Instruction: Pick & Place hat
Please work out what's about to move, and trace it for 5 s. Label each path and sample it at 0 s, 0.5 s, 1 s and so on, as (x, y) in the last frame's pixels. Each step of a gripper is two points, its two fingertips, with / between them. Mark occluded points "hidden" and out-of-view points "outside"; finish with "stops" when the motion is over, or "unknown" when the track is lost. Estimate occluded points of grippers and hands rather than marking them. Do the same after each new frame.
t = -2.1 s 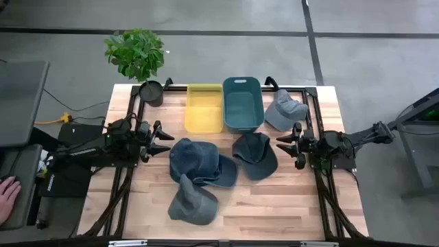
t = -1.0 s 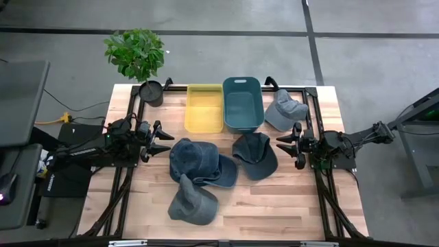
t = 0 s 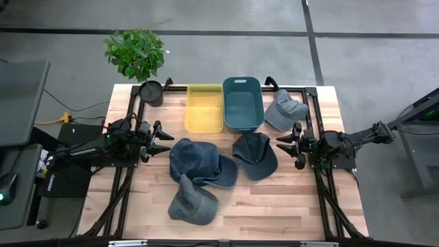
robot's left gripper: (175, 140)/(171, 149) (175, 140)/(172, 149) (175, 136)/(173, 144) (172, 127)/(170, 136) (175, 129)/(174, 138) (172, 127)/(173, 136) (175, 140)/(180, 143) (173, 144)/(179, 148) (173, 148)/(178, 153) (175, 152)/(176, 153) (176, 146)/(176, 146)

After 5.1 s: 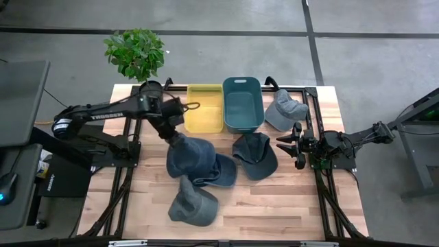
blue denim cap: (191, 157) (198, 141) (204, 126) (207, 115) (208, 112) (207, 110) (208, 108) (209, 109) (205, 101) (209, 103) (209, 105)
robot's left gripper: (177, 143)/(177, 143) (188, 130)/(188, 130) (199, 114)/(199, 114) (201, 101)/(201, 101) (201, 101)/(201, 101) (200, 97)/(200, 97) (204, 98)/(204, 98) (203, 97)/(203, 97) (201, 91)/(201, 91) (208, 94)/(208, 94) (204, 94)/(204, 94)

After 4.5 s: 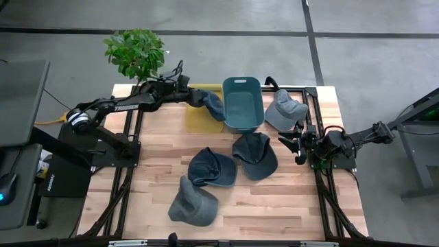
blue denim cap: (209, 103) (209, 105) (208, 107) (207, 109) stops
robot's left gripper: (208, 94)/(208, 94) (204, 94)/(204, 94) (203, 101)/(203, 101) (205, 113)/(205, 113) (202, 116)/(202, 116) (200, 118)/(201, 119) (200, 119)/(202, 120) (201, 119)/(207, 123) (201, 118)/(207, 121) (201, 114)/(207, 118) (200, 110)/(208, 118)

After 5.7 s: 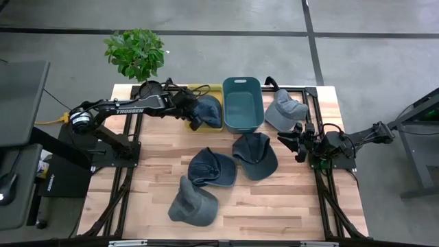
robot's left gripper: (194, 109)/(202, 119) (192, 118)/(199, 128) (187, 116)/(193, 127) (186, 125)/(192, 136) (187, 130)/(193, 143) stops
robot's right gripper: (278, 138)/(277, 134) (277, 138)/(277, 134) (277, 138)/(277, 134) (279, 132)/(281, 128) (275, 141)/(279, 138) (266, 144)/(274, 141) (263, 140)/(271, 138) (259, 148)/(268, 146) (262, 149)/(267, 148) (265, 151)/(266, 150) (264, 160)/(265, 160)

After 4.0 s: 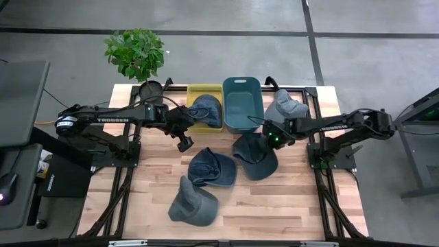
dark teal cap: (255, 156) (254, 158) (253, 160) (252, 151) (250, 124) (247, 108) (243, 112) (240, 113) stops
robot's left gripper: (187, 130)/(193, 143) (187, 130)/(193, 143) (187, 130)/(193, 142) (192, 134)/(198, 145) (207, 134)/(211, 144) (218, 120)/(220, 128) (217, 114)/(216, 124) (218, 95)/(218, 112) (229, 96)/(228, 113) (235, 96)/(237, 110) (236, 98)/(237, 103)
robot's right gripper: (262, 149)/(267, 148) (265, 151)/(266, 150) (264, 160)/(265, 160) (264, 141)/(265, 140) (267, 113)/(268, 112) (265, 108)/(266, 107) (262, 111)/(263, 110) (258, 112)/(258, 111) stops

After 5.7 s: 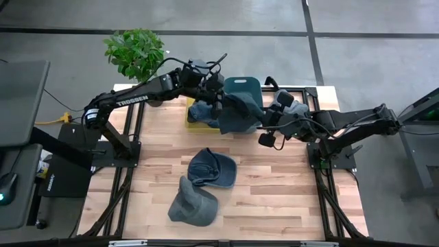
dark teal cap: (238, 113) (231, 111) (220, 107) (211, 97) (206, 92) (206, 87) (206, 88) (206, 94) (205, 99) (205, 102) (204, 105)
robot's left gripper: (236, 102)/(236, 102) (235, 103)/(235, 103) (225, 102)/(225, 102) (212, 83)/(212, 83) (210, 81)/(210, 81) (207, 77)/(207, 77) (208, 75)/(208, 75) (208, 84)/(208, 84) (208, 89)/(208, 89) (207, 93)/(207, 93) (205, 105)/(205, 105)
robot's right gripper: (255, 115)/(258, 109) (258, 114)/(262, 106) (268, 115)/(271, 108) (267, 123)/(270, 115) stops

